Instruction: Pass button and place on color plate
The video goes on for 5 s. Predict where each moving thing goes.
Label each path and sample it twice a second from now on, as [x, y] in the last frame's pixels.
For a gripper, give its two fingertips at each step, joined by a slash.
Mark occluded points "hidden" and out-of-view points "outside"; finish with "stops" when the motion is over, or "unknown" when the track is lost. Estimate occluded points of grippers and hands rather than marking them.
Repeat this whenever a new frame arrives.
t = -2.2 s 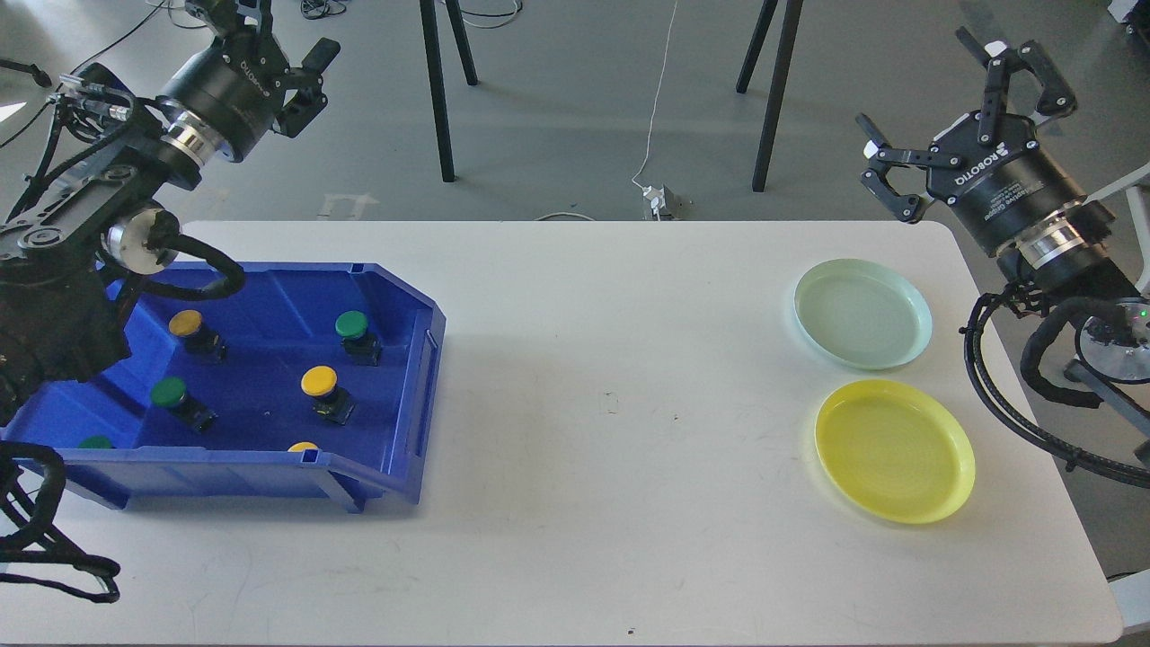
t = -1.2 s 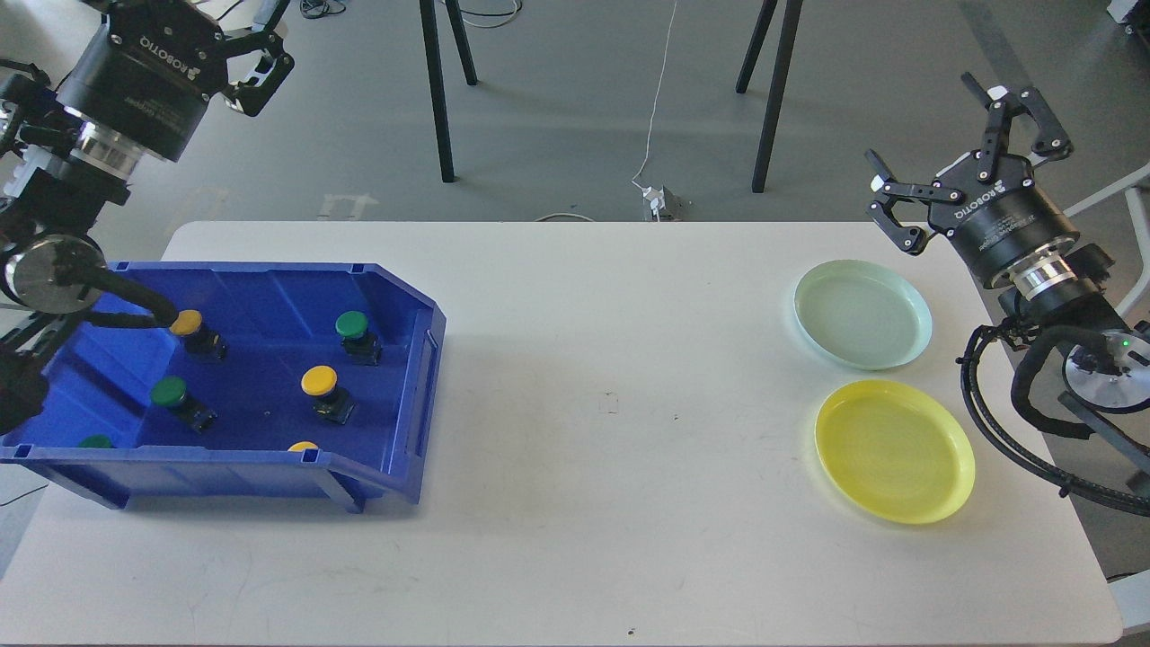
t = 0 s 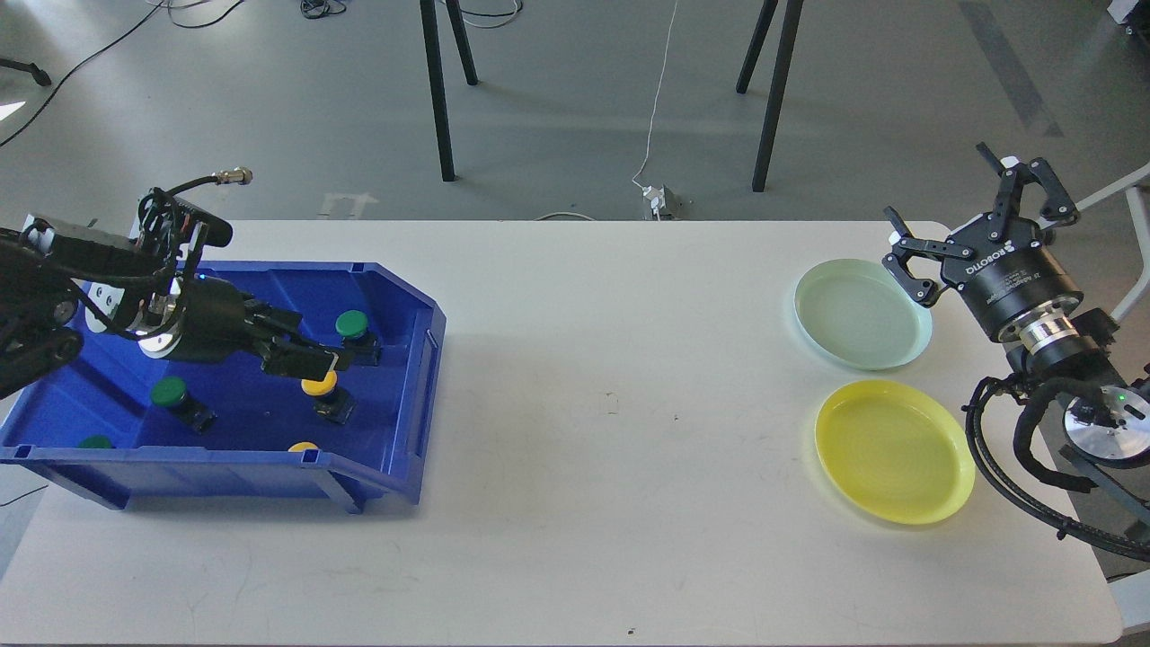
yellow push button: [329, 395] [329, 395] [332, 395] [332, 395] [332, 395] [339, 392] [255, 356] [267, 299] [424, 254] [533, 223] [602, 203]
robot's left gripper: [338, 357]/[288, 325] [336, 374]/[286, 341] [343, 392]/[294, 362] [347, 400]/[297, 373] [342, 396]/[311, 379] [337, 383]/[333, 381] [252, 346]/[248, 344] [249, 283]/[245, 282] [472, 214]/[470, 217] [574, 193]/[574, 198] [575, 190]/[575, 195]
robot's right gripper: [978, 145]/[893, 203] [980, 160]/[895, 217] [990, 176]/[906, 232] [989, 190]/[905, 245] [989, 196]/[906, 250] [990, 203]/[908, 257] [988, 204]/[906, 258] [1020, 161]/[926, 216] [1023, 80]/[918, 145] [857, 132]/[779, 209] [709, 141]/[646, 224]

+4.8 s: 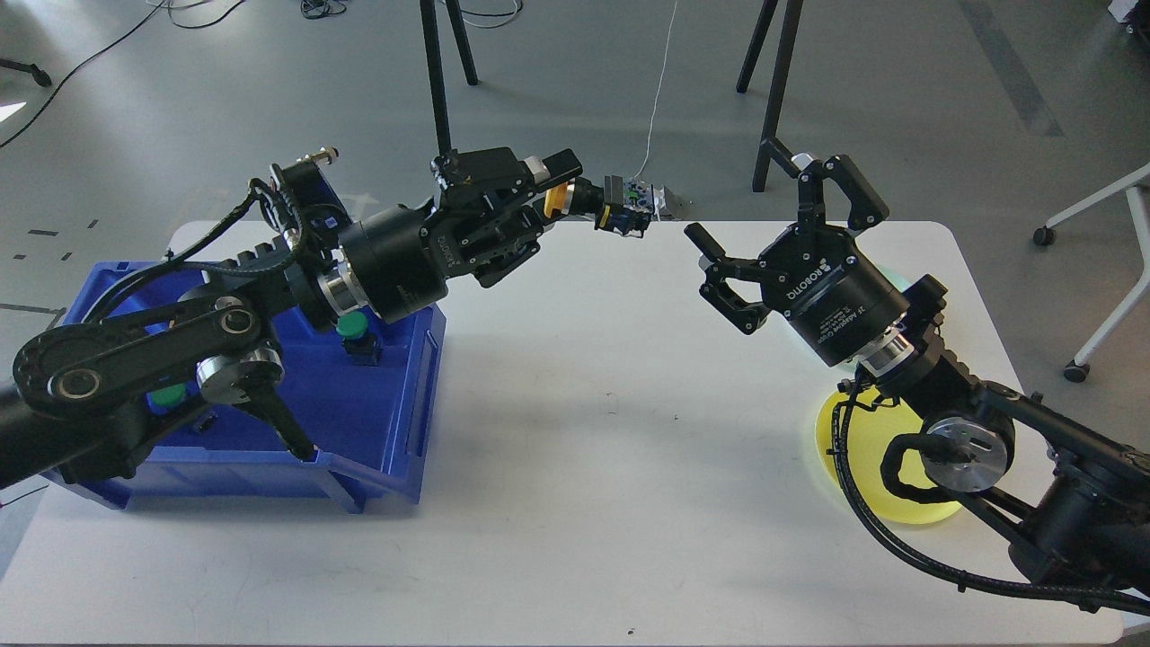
yellow push button: [602, 203] [600, 205] [599, 209] [597, 212] [680, 234] [798, 264] [869, 392] [895, 427] [863, 453] [854, 467] [854, 467]
robot's left gripper: [575, 190]/[576, 195] [575, 190]/[575, 196] [575, 192]/[575, 198] [573, 196]/[573, 202] [560, 171]/[567, 241] [561, 172]/[568, 242] [559, 172]/[566, 242] [560, 172]/[567, 243] [563, 177]/[569, 247] [516, 119]/[533, 195] [300, 97]/[298, 156]
robot's right gripper: [753, 142]/[683, 221] [655, 151]/[599, 236] [613, 167]/[569, 238] [599, 186]/[595, 193] [600, 189]/[600, 190] [786, 240]/[785, 241] [908, 376]/[908, 377] [913, 410]/[913, 424] [930, 382]/[926, 444] [988, 246]/[959, 311] [979, 72]/[877, 148]

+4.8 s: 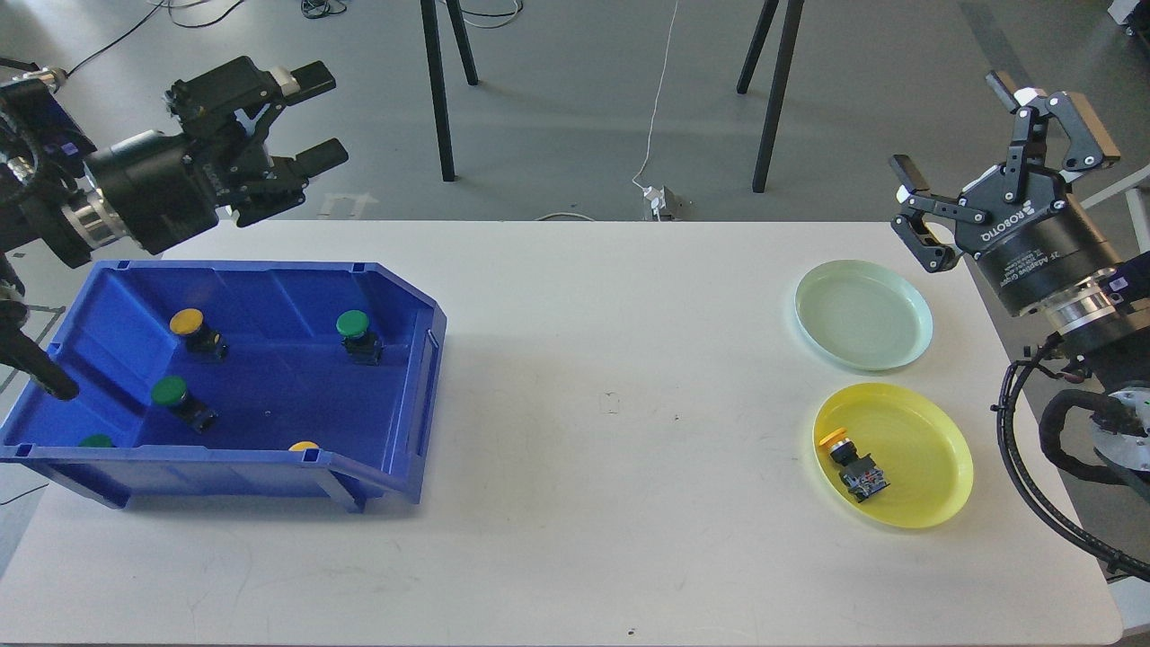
green push button: [183, 404] [183, 404] [183, 404] [183, 404] [185, 404] [186, 404] [185, 404] [187, 404] [191, 404] [241, 345] [331, 235]
robot's left gripper: [334, 92]/[348, 164] [238, 290]/[178, 265] [192, 389]/[127, 366] [183, 387]/[115, 369] [193, 391]/[126, 375] [193, 399]/[129, 381] [191, 397]/[137, 382] [185, 404]/[141, 391] [176, 399]/[165, 396] [183, 369]/[173, 367] [245, 254]/[237, 254]
robot's right gripper: [991, 75]/[904, 153] [989, 110]/[886, 179] [999, 128]/[896, 194] [996, 142]/[895, 207] [995, 153]/[895, 217] [990, 162]/[891, 226] [991, 174]/[894, 238] [994, 181]/[896, 243] [995, 190]/[899, 251] stops

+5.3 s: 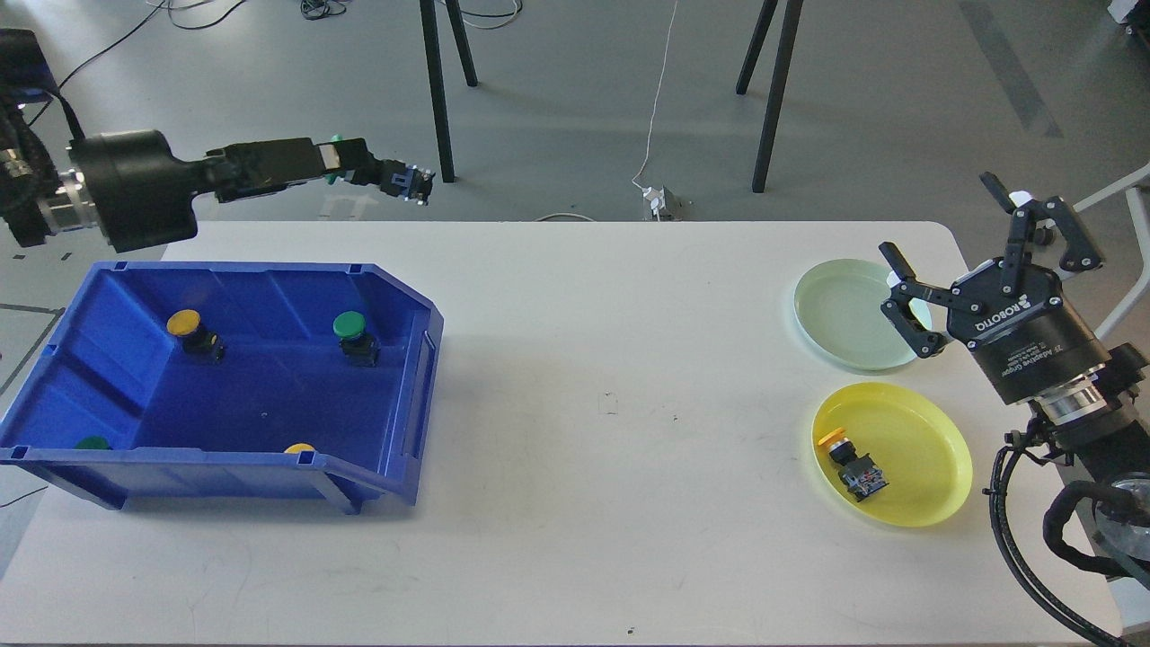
green push button: [381, 173] [492, 173] [514, 171] [509, 167] [505, 165] [503, 164] [499, 162] [513, 163] [649, 189] [882, 257] [909, 303]
robot's left gripper: [380, 158]/[376, 161] [500, 155]/[499, 162] [493, 171]/[492, 179] [485, 165]/[485, 174] [482, 164]/[482, 173] [482, 164]/[481, 173] [477, 161]/[477, 171] [457, 129]/[465, 190] stops
robot's right gripper: [975, 166]/[883, 234] [799, 170]/[759, 238] [618, 148]/[595, 216] [561, 120]/[539, 193] [531, 106]/[512, 179] [527, 112]/[513, 169] [504, 135]/[501, 156] [500, 143]/[498, 157] [693, 142]/[688, 154] [904, 265]/[905, 274] [929, 287]/[935, 305]

